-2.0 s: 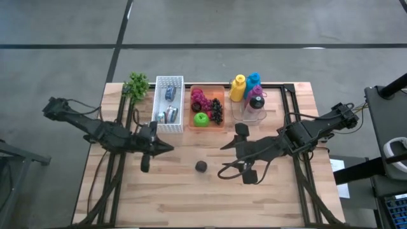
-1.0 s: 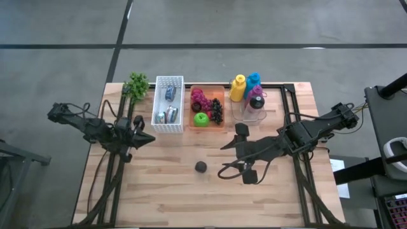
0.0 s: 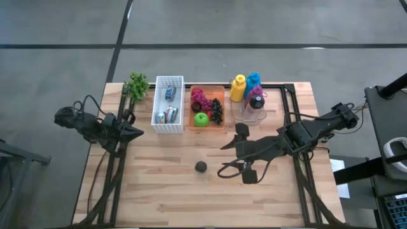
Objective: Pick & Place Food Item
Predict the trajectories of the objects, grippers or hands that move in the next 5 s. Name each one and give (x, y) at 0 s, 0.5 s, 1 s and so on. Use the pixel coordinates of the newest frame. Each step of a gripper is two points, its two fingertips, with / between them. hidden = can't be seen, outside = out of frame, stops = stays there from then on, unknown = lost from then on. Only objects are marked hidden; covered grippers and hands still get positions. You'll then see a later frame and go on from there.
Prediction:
robot's left gripper: (145, 133)/(144, 134) (142, 133)/(142, 133) (152, 141)/(152, 141) (158, 146)/(158, 147) stops
robot's right gripper: (223, 163)/(221, 150) (221, 160)/(220, 146) (219, 157)/(219, 142) (219, 158)/(219, 142) (218, 166)/(217, 151) (214, 171)/(212, 155) (208, 173)/(207, 156) (199, 174)/(199, 158) (197, 174)/(198, 159) (199, 173)/(199, 160) (199, 169)/(200, 160)

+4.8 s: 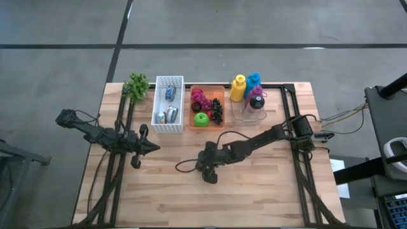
dark round fruit: (200, 166) (199, 159) hidden hidden hidden (210, 123) stops
robot's right gripper: (199, 170)/(200, 160) (197, 165)/(199, 156) (201, 136)/(205, 128) (208, 120)/(214, 112) (207, 123)/(213, 111) (217, 129)/(219, 123) (239, 132)/(239, 132) (260, 155)/(260, 155) (269, 156)/(269, 156) (275, 149)/(275, 149) (275, 150)/(275, 150)

